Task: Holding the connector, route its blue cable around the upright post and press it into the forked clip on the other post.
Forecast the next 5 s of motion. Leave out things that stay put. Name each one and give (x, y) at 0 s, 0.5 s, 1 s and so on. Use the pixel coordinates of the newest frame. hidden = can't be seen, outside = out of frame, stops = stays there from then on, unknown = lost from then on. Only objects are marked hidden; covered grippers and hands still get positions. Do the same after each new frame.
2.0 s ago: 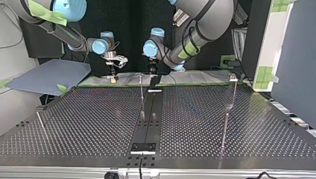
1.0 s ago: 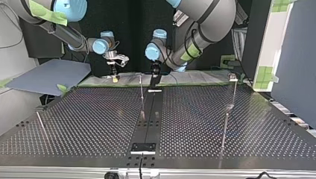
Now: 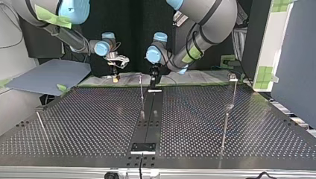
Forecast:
robot's left gripper: (153, 80) (153, 80) (153, 83) (154, 84) (154, 84) (157, 84) (157, 82) (156, 78) (157, 69) (159, 70) (156, 68)

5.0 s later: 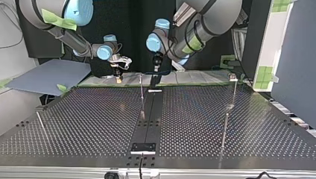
robot's left gripper: (156, 68) (151, 67) (147, 68) (146, 71) (152, 69) (153, 68) (153, 68) (152, 68) (152, 68) (153, 69) (157, 68)

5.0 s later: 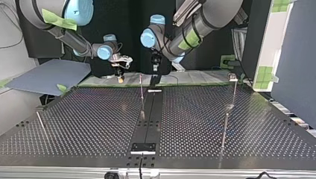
blue cable with connector: (179, 92) (180, 91) (181, 85) (181, 83) (183, 82) (183, 82) stops
robot's left gripper: (157, 68) (158, 66) (158, 66) (157, 65) (157, 65) (155, 64) (155, 63) (153, 64) (152, 65) stops
robot's right gripper: (122, 79) (119, 78) (121, 71) (121, 70) (119, 71) stops

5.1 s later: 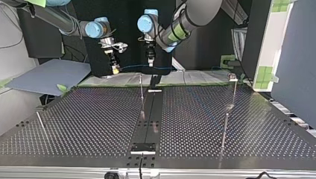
robot's left gripper: (150, 64) (151, 59) (150, 60) (148, 64) (149, 65) (151, 65) (150, 67) (148, 71) (150, 75) (153, 76) (153, 77)

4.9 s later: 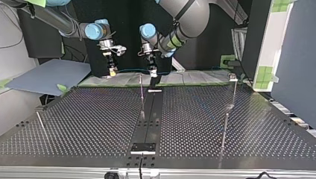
blue cable with connector: (184, 83) (186, 83) (184, 83) (182, 84) (180, 84) (180, 84) (180, 85) (179, 86) (178, 87) stops
robot's left gripper: (153, 76) (153, 78) (150, 75) (149, 75) (149, 76) (148, 76) (147, 78) (147, 80) (148, 83) (149, 86) (149, 86)
robot's right gripper: (114, 73) (114, 73) (113, 74) (112, 75) (111, 75) (111, 77) (110, 78) (110, 78) (110, 79) (109, 80) (108, 81)

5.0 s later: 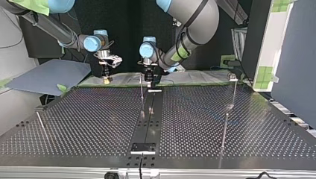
robot's left gripper: (149, 86) (149, 86) (149, 85) (146, 83) (147, 81) (146, 80) (146, 73) (146, 74) (145, 74) (144, 74) (142, 70)

